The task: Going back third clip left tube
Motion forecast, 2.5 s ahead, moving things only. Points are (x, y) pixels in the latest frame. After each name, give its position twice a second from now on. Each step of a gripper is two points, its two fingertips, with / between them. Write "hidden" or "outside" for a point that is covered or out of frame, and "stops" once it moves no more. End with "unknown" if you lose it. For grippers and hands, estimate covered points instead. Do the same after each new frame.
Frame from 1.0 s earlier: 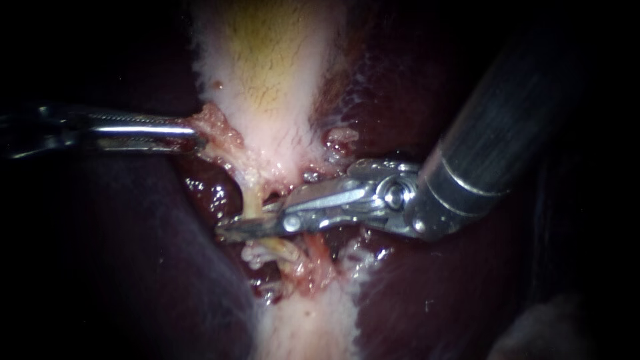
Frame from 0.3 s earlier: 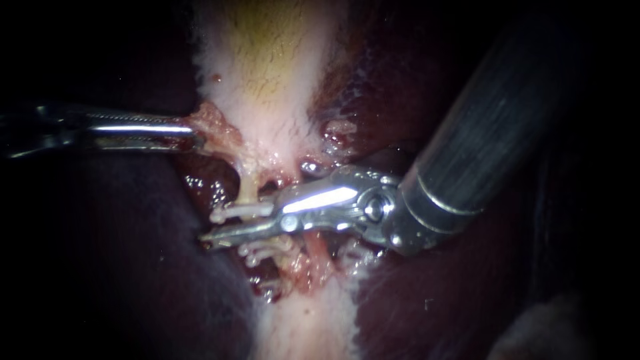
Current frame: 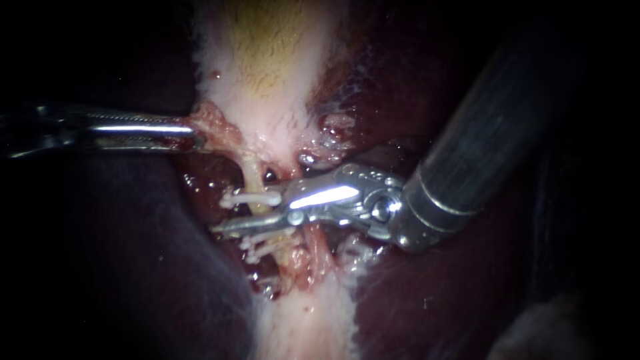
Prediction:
right gripper: (226, 192)/(213, 229) (252, 170)/(242, 215) (291, 165)/(289, 216) (344, 181)/(340, 234) (375, 181)/(377, 238) (381, 180)/(384, 238)

